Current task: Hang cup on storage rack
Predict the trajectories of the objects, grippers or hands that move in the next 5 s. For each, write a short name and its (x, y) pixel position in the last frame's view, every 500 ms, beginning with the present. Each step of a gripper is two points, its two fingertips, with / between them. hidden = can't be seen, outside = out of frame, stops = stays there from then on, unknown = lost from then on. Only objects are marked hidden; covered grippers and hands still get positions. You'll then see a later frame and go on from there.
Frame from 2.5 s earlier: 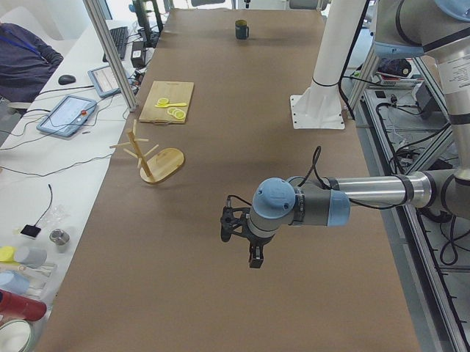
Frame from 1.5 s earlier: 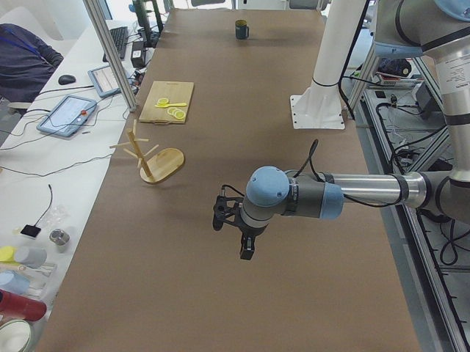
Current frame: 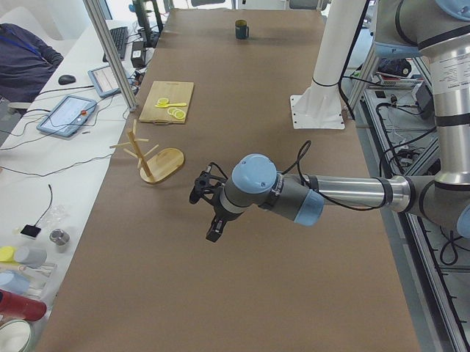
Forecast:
dark teal mug: (242, 29) (242, 29) (242, 29) (240, 29) (236, 29) (232, 29) (224, 29) (217, 35) (215, 47) (215, 61) (216, 75)
robot's left gripper: (210, 234)/(221, 209) (214, 227)/(226, 202) (215, 227)/(226, 202) (215, 227)/(227, 202) (215, 228)/(227, 203) (215, 227)/(227, 202) (215, 226)/(226, 201) (215, 222)/(227, 198) (216, 221)/(228, 196) stops
robot's right gripper: (242, 8)/(240, 3) (240, 16)/(239, 11) (238, 25)/(237, 20) (238, 27)/(237, 23) (238, 27)/(238, 26) (235, 26)/(235, 26) (222, 25)/(222, 25) (216, 32)/(217, 32) (218, 42)/(218, 42) (222, 57)/(223, 57) (228, 69)/(229, 68)

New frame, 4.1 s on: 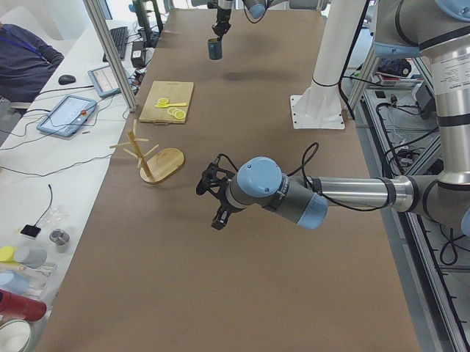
dark teal mug: (214, 49) (215, 63) (217, 77) (218, 89) (219, 94) (220, 99) (222, 103) stops
robot's left gripper: (216, 220)/(228, 196) (216, 219)/(229, 194) (217, 219)/(229, 195) (217, 220)/(229, 195) (218, 223)/(230, 198) (219, 225)/(230, 200) (219, 226)/(230, 200) (219, 226)/(230, 200) (215, 220)/(228, 195) (201, 187)/(219, 167) (199, 161)/(216, 143)
robot's right gripper: (218, 44)/(219, 44) (223, 59)/(224, 59) (228, 71)/(229, 71) (225, 85)/(225, 85) (225, 92)/(225, 92) (227, 96)/(228, 96) (229, 97)/(229, 97) (227, 98)/(232, 97) (215, 83)/(228, 79) (213, 62)/(225, 56) (210, 48)/(219, 41)

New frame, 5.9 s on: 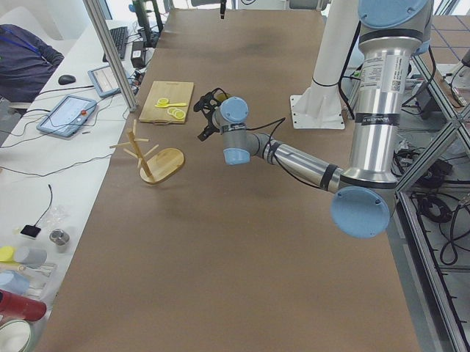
robot's left gripper: (203, 136)/(217, 122) (211, 128)/(224, 115) (212, 123)/(224, 112) (209, 124)/(220, 114) (210, 120)/(222, 112) (212, 121)/(223, 113) (211, 121)/(223, 113) (211, 120)/(221, 114) stops
robot's right gripper: (222, 23)/(223, 15) (230, 12)/(229, 5) (236, 7)/(235, 0) stops

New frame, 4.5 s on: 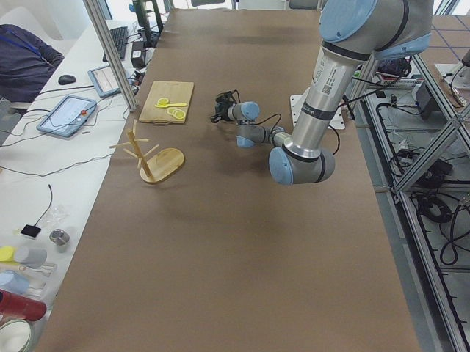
dark teal mug: (223, 105) (223, 105) (223, 104) (222, 100) (221, 96) (219, 92) (215, 82) (207, 76) (184, 80) (161, 85) (149, 93)
robot's left gripper: (211, 118)/(220, 114) (212, 118)/(218, 114) (212, 116)/(218, 112) (213, 115)/(217, 113) (215, 113)/(215, 113) (214, 104)/(214, 104) (216, 94)/(216, 93) (213, 86)/(212, 85) (193, 81)/(193, 81) (171, 89)/(170, 89) (153, 97)/(152, 97)

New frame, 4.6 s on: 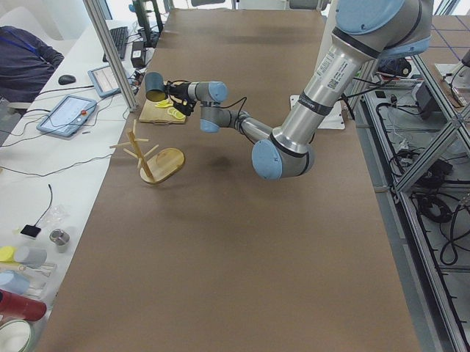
dark teal mug: (155, 87) (146, 95) (139, 103) (136, 112) (134, 119) (135, 123) (136, 126) (137, 128) (136, 129) (137, 129) (141, 126)
robot's left gripper: (165, 92)/(164, 92) (151, 98)/(151, 97) (150, 107)/(149, 106) (148, 115)/(147, 114) (146, 124)/(146, 123) (147, 129)/(146, 128) (148, 130)/(147, 130) (154, 132)/(147, 129) (161, 134)/(146, 126) (164, 132)/(149, 123) (167, 129)/(153, 119)

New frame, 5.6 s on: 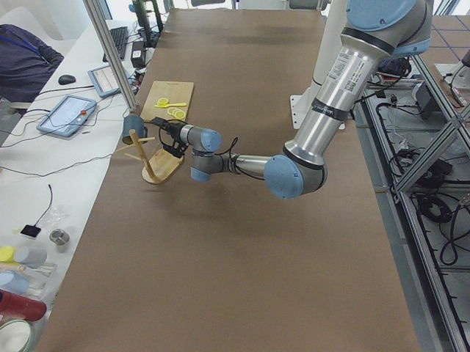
robot's left gripper: (167, 132)/(153, 122) (165, 132)/(151, 122) (169, 126)/(155, 116) (182, 121)/(170, 108) (211, 121)/(206, 101) (220, 140)/(223, 119) (217, 155)/(225, 136) (208, 176)/(221, 160) (200, 203)/(216, 189) (214, 238)/(227, 219) (239, 251)/(244, 226)

